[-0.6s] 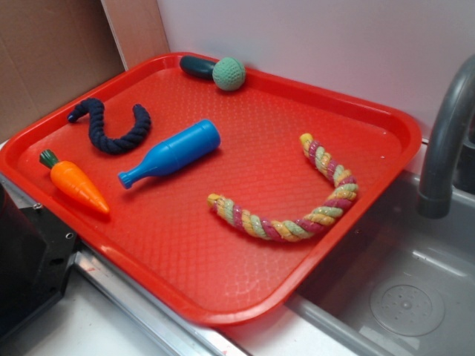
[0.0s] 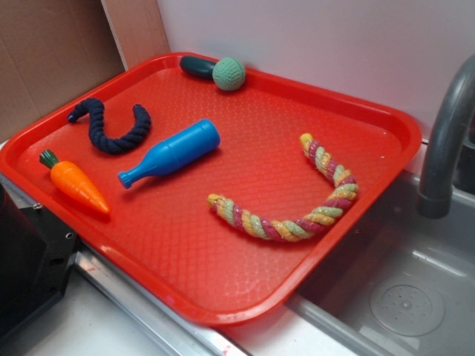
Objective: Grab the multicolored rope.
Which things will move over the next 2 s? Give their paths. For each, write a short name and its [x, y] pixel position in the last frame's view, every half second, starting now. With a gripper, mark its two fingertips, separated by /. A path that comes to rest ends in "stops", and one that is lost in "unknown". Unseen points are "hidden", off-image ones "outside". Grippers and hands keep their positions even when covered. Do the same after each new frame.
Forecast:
robot's right gripper: outside/[82, 2] [142, 37]/[208, 23] [212, 98]/[275, 94] [286, 161]/[349, 152] [301, 175]/[353, 170]

